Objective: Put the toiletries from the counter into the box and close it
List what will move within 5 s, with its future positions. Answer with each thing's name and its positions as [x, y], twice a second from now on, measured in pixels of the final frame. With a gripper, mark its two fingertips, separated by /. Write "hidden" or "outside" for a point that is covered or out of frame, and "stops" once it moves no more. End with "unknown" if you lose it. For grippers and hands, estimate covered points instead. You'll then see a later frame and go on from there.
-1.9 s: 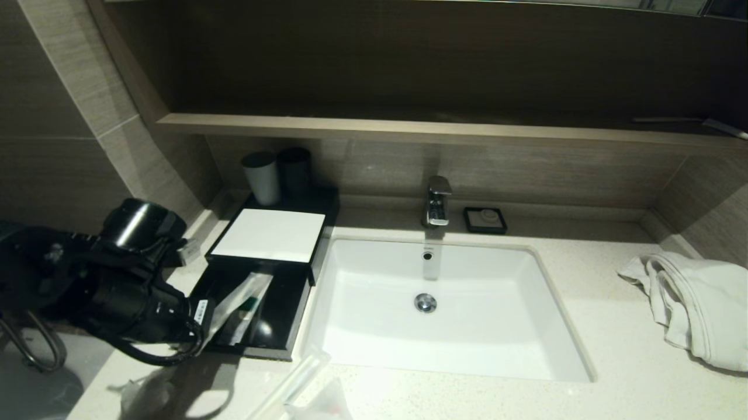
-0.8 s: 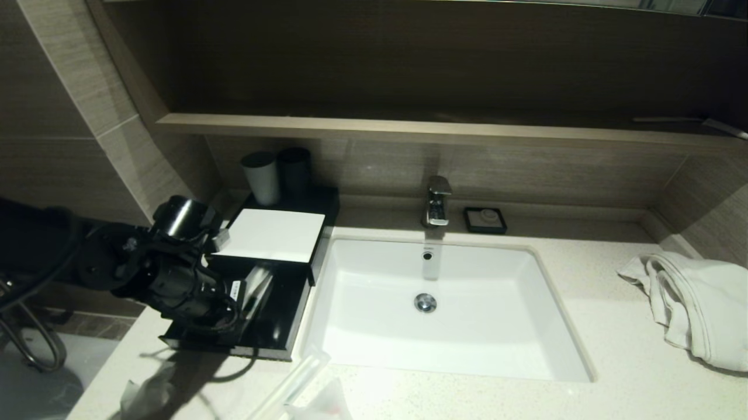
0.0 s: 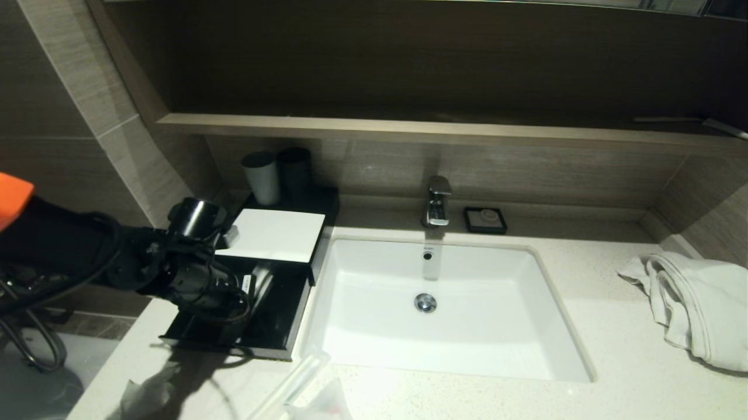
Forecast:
robot's left gripper: [242, 302]/[243, 302] [237, 299]/[253, 299] [219, 292]/[260, 288] [185, 281]/[224, 275] [160, 304]/[162, 304] [138, 361]/[140, 360] [136, 389]/[138, 389] [137, 399]/[139, 398] [118, 403]/[158, 396] [107, 405]/[170, 397] [100, 414]/[172, 402]

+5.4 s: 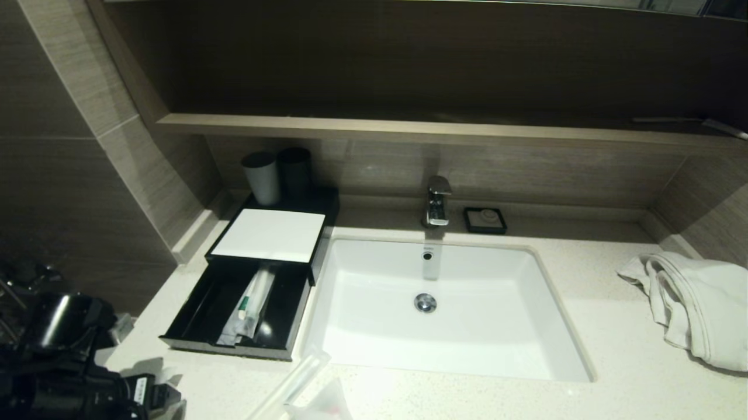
small crinkled toiletry sachet: [147, 394] [147, 394] [139, 386] [130, 377] [166, 353] [212, 325] [249, 305] [266, 302] [272, 299] [272, 292] [272, 286]
robot's left gripper: [104, 414]/[177, 402] [111, 414]/[173, 403] [140, 407]/[144, 406] [128, 392]/[132, 391] [152, 326]/[156, 325] [216, 302]/[219, 302] [248, 304]/[251, 304] [259, 309]/[262, 309] [271, 304]/[273, 305] [279, 298]/[282, 298] [283, 290]/[286, 291]

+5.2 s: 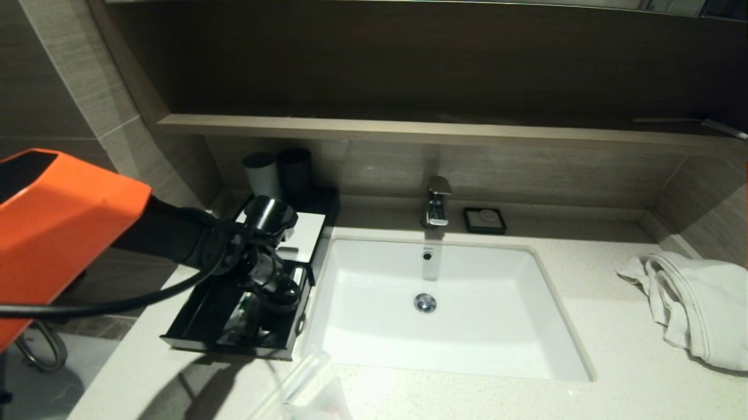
robot's left gripper: [280, 288]/[288, 290] [260, 286]/[294, 291] [239, 277]/[286, 282] [232, 277]/[263, 279] [218, 327]/[219, 327] [196, 392]/[198, 393] outside outside outside outside outside

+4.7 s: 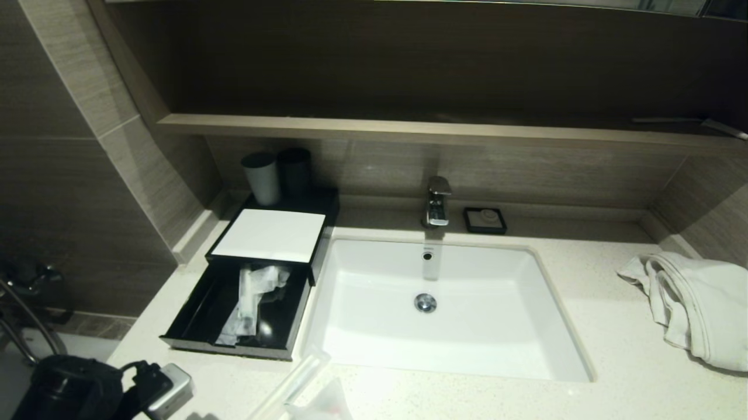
robot's left gripper: outside outside outside [197, 400]/outside [176, 377]/outside [188, 360]/outside [191, 360]/outside [207, 362]/outside [217, 370]/outside [233, 375]/outside [231, 383]/outside

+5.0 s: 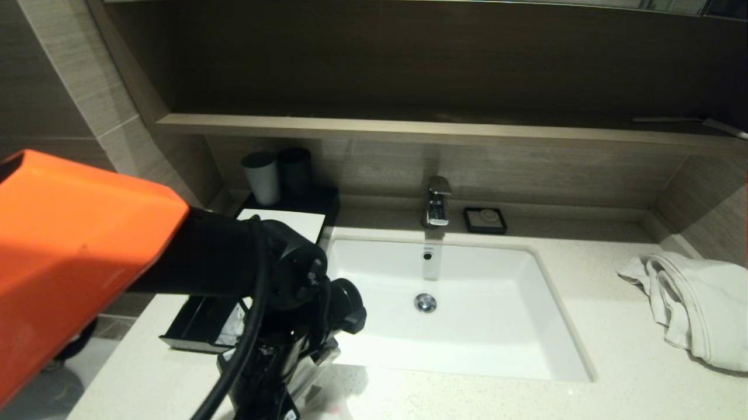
robot's left gripper: [231, 383]/outside [235, 386]/outside [244, 385]/outside [245, 387]/outside [249, 390]/outside [248, 383]/outside [245, 379]/outside [242, 379]/outside [244, 383]/outside stops

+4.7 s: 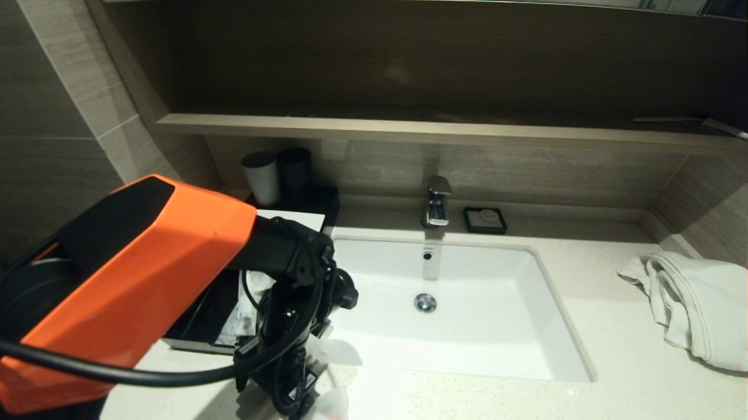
long translucent toiletry packet: [285, 391] [285, 391] [285, 391] [286, 391] [288, 392] [284, 393] [280, 393] [270, 388] [243, 365] [223, 326] [218, 308]
robot's left gripper: [241, 385]/outside [241, 385]/outside [255, 401]/[272, 419] [263, 408]/[264, 410] [273, 404]/[274, 405] [279, 393]/[280, 394] [281, 379]/[282, 380] [279, 370]/[280, 371] [256, 344]/[258, 345] [230, 305]/[232, 305] [215, 280]/[217, 280]

